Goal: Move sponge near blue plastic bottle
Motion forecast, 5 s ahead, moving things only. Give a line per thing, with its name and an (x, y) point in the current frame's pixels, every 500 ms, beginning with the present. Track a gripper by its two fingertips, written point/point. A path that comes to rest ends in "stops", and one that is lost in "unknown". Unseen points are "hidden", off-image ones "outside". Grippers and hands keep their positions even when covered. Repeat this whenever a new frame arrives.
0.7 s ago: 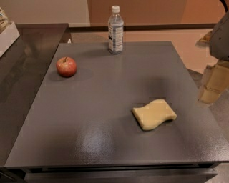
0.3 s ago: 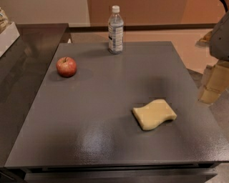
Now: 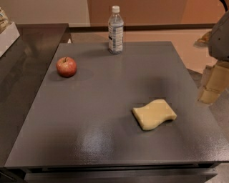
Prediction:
yellow sponge: (154, 114) (154, 114) (154, 114) (154, 114) (154, 114) (153, 113) (153, 111) (149, 93) (145, 70) (141, 55) (138, 53)
robot gripper: (203, 104)/(195, 44) (195, 111)/(185, 51) (187, 119)/(174, 63) (179, 127)/(164, 74) (173, 133)/(156, 82) (166, 126)/(154, 89) (159, 119)/(151, 97) (153, 100)/(148, 81) (148, 77)/(145, 61) (143, 61)/(142, 48) (139, 59)/(138, 46)

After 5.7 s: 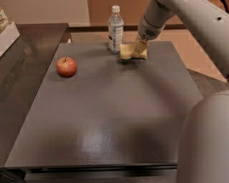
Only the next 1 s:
yellow sponge: (133, 51) (134, 53) (134, 58)
robot gripper: (134, 56)/(134, 45) (135, 59)/(135, 46) (133, 66)/(135, 48)

